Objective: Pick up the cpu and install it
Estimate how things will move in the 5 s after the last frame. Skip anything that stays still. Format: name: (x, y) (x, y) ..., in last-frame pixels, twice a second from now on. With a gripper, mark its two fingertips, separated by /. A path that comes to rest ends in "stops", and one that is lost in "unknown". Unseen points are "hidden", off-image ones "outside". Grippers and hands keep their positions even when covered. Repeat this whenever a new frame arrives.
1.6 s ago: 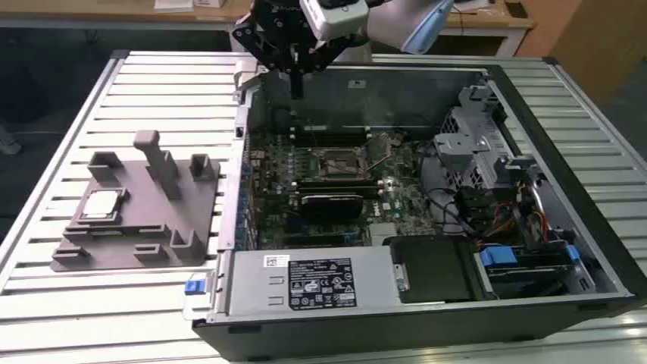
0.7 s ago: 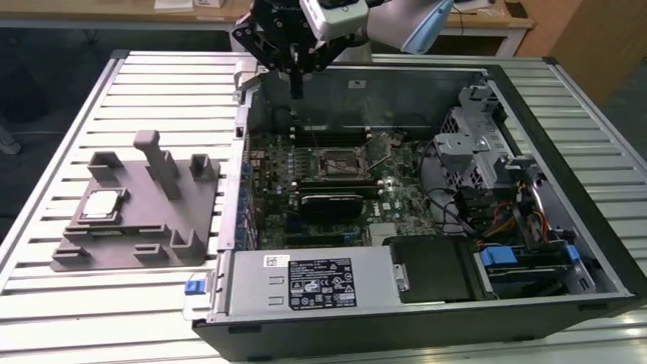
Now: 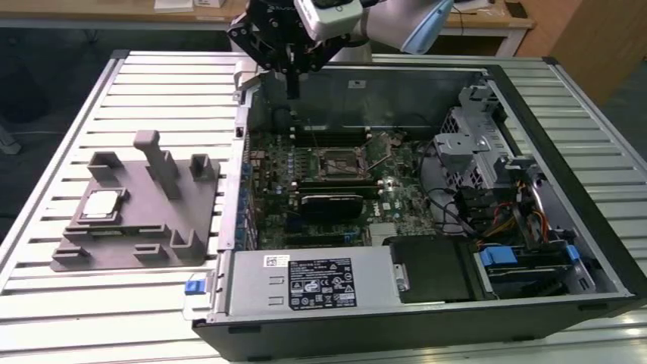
gripper: (296, 100)/(295, 100) (292, 100)/(292, 100) (289, 100)/(288, 100) (285, 100)/(284, 100) (280, 101)/(280, 101) (276, 101)/(276, 101) (272, 101)/(271, 101) (267, 101)/(266, 101) (261, 101)/(261, 101) (256, 101)/(255, 101) (250, 101)/(250, 101)

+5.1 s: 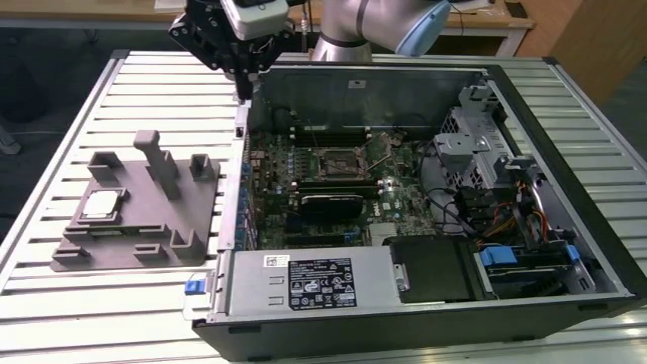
gripper: (249, 101)/(249, 101) (244, 101)/(244, 101) (239, 101)/(238, 101) (233, 101)/(232, 101) (227, 101)/(227, 101) (222, 101)/(222, 101) (217, 101)/(217, 101) (211, 101)/(211, 101) (205, 101)/(205, 101) (199, 101)/(198, 101) (191, 101)/(191, 101)

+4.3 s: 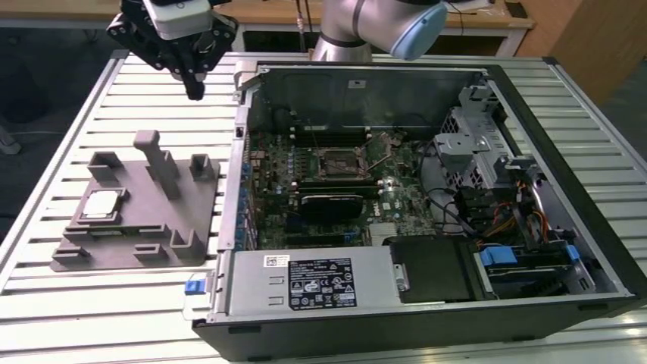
gripper: (201, 101)/(201, 101) (194, 101)/(194, 101) (185, 101)/(184, 101) (177, 101)/(177, 101) (170, 101)/(170, 101) (164, 103)/(164, 103) (162, 106)/(161, 106) (160, 110)/(159, 109) (159, 113)/(158, 113) (157, 116)/(157, 116) (155, 119)/(155, 119)

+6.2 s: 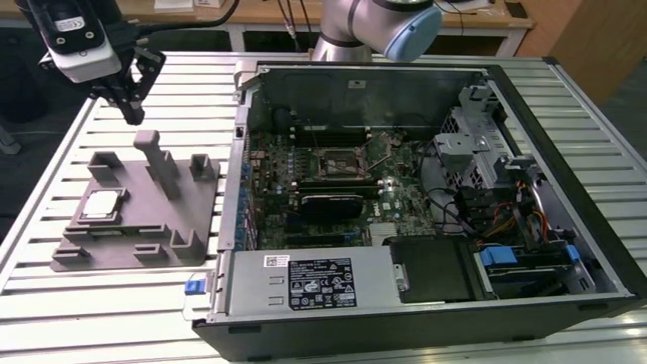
gripper: (142, 125)/(142, 125) (137, 127)/(137, 127) (132, 128)/(132, 128) (128, 131)/(127, 131) (123, 133)/(123, 133) (118, 135)/(118, 135) (113, 137)/(113, 137) (108, 140)/(108, 140) (104, 143)/(103, 143) (101, 147)/(100, 147) (99, 150)/(98, 150)

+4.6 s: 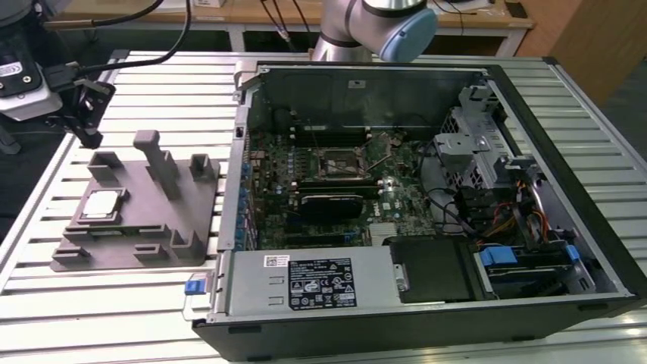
gripper: (100, 148)/(100, 148) (98, 151)/(98, 151) (98, 151)/(97, 151) (98, 152)/(98, 152) (98, 153)/(98, 153) (98, 154)/(97, 154) (98, 156)/(98, 156) (99, 158)/(98, 158) (100, 161)/(99, 161) stops

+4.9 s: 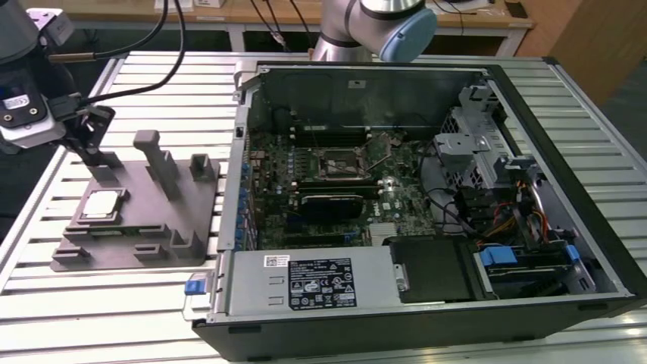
gripper: (101, 165)/(100, 165) (101, 167)/(101, 167) (102, 168)/(101, 168) (103, 169)/(102, 169) (103, 171)/(103, 171) (104, 173)/(103, 173) (105, 175)/(104, 175) (105, 178)/(105, 178) (106, 180)/(105, 180) (106, 183)/(106, 183) (107, 186)/(106, 186)

